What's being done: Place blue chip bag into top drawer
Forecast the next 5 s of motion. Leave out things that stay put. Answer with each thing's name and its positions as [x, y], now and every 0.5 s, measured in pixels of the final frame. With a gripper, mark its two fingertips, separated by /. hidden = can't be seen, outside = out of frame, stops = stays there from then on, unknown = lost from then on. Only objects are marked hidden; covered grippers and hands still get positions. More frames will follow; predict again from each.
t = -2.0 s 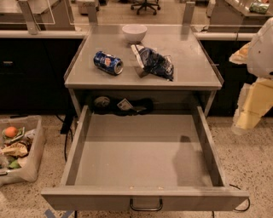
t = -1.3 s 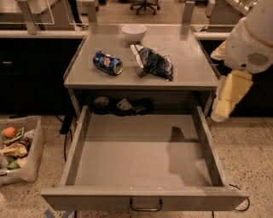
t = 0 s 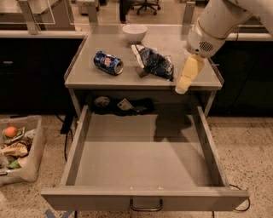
blue chip bag: [154, 63] [154, 63] [154, 63] [154, 63] [154, 63] [155, 63] [157, 62] [155, 62] [155, 62] [158, 56] [160, 49]
robot gripper with yellow fingers: [180, 92]/[184, 47] [171, 74]/[177, 34] [156, 69]/[163, 32] [146, 67]/[154, 32] [145, 68]/[153, 34] [144, 69]/[150, 39] [144, 66]/[149, 46] [145, 61]/[147, 52] [145, 59]/[147, 53] [149, 51]/[150, 45] [153, 43]/[153, 37]

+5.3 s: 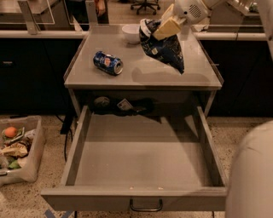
blue chip bag: [162, 45] [160, 52] [158, 59] [155, 66] [154, 83] [153, 109] [152, 118] [151, 125] [146, 139] [141, 151] [140, 151]
robot gripper with yellow fingers: [155, 37]/[155, 31] [153, 44]/[153, 37] [151, 50]/[151, 44] [149, 58]/[148, 51] [146, 75]/[145, 68] [145, 102]/[143, 94] [144, 110]/[142, 102] [144, 119]/[142, 110] [139, 133]/[138, 125] [135, 145]/[135, 137] [134, 146]/[134, 138]

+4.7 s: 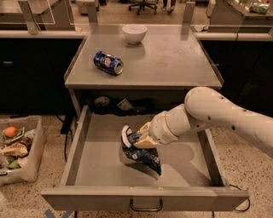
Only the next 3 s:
robot gripper with yellow fingers: [135, 145]/[135, 137] [133, 147]/[134, 139] [132, 149]/[133, 141] [132, 151]/[132, 142] [132, 157]/[134, 138] [133, 165]/[137, 132] [134, 172]/[140, 125]

